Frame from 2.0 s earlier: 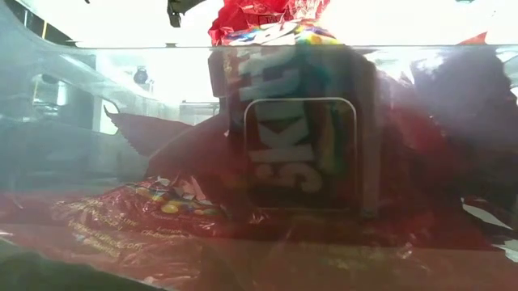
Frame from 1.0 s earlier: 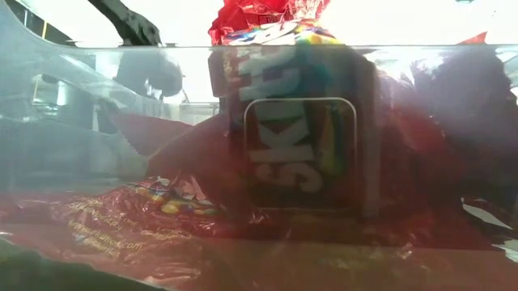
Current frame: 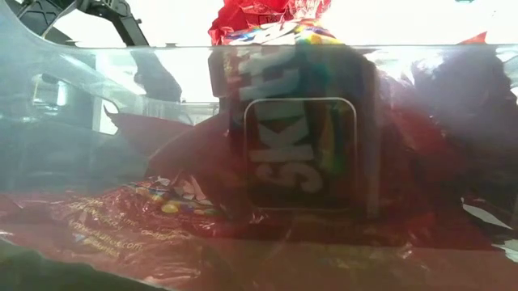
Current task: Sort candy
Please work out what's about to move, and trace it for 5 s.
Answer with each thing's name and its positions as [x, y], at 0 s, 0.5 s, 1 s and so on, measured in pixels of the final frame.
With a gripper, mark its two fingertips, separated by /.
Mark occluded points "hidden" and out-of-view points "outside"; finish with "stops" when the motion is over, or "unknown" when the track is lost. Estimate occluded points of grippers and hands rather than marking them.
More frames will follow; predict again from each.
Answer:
robot's left gripper: [101, 177]/[94, 181] [106, 173]/[106, 173] [199, 82]/[199, 82] outside outside outside [256, 75]/[256, 75] [251, 100]/[259, 93] outside outside outside
robot's right gripper: outside outside outside outside outside outside outside outside outside outside/[341, 19] [400, 124]/[420, 122]

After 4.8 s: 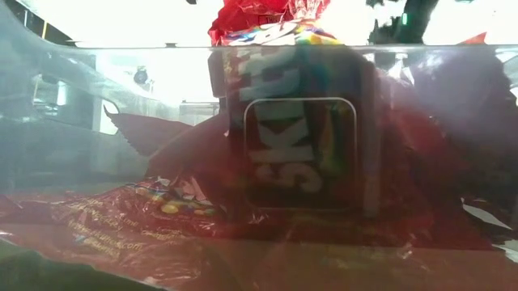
robot's right gripper: [372, 81]/[391, 85] [414, 161]/[434, 155] [422, 187]/[435, 176] [429, 185]/[430, 184] [395, 159]/[395, 159] outside outside [282, 48]/[282, 48] [282, 56]/[286, 63] [305, 7]/[309, 24] outside

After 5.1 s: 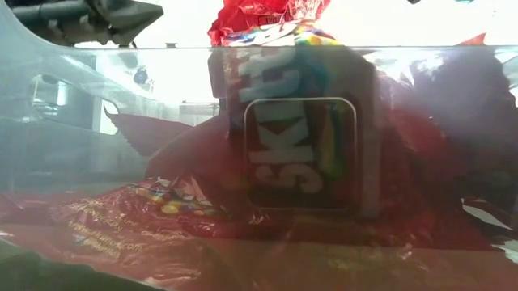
robot's left gripper: [167, 7]/[167, 7] [158, 46]/[158, 46] [159, 68]/[159, 67] [159, 70]/[159, 70] [159, 71]/[159, 71] [159, 71]/[159, 71] [158, 73]/[158, 73] [158, 75]/[158, 75] [152, 71]/[152, 71] [132, 34]/[132, 34] [132, 66]/[132, 66]
robot's right gripper: outside outside outside outside outside [426, 25]/[426, 25] [418, 64]/[418, 64] [409, 70]/[409, 70] stops

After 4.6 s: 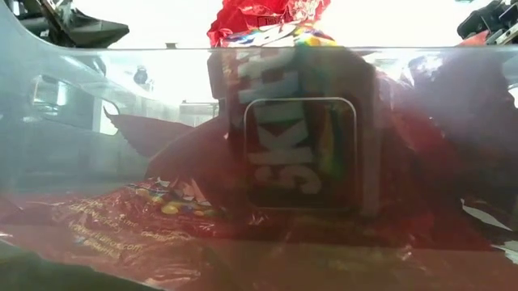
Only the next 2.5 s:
robot's left gripper: [131, 31]/[131, 31] [131, 65]/[131, 65] stops

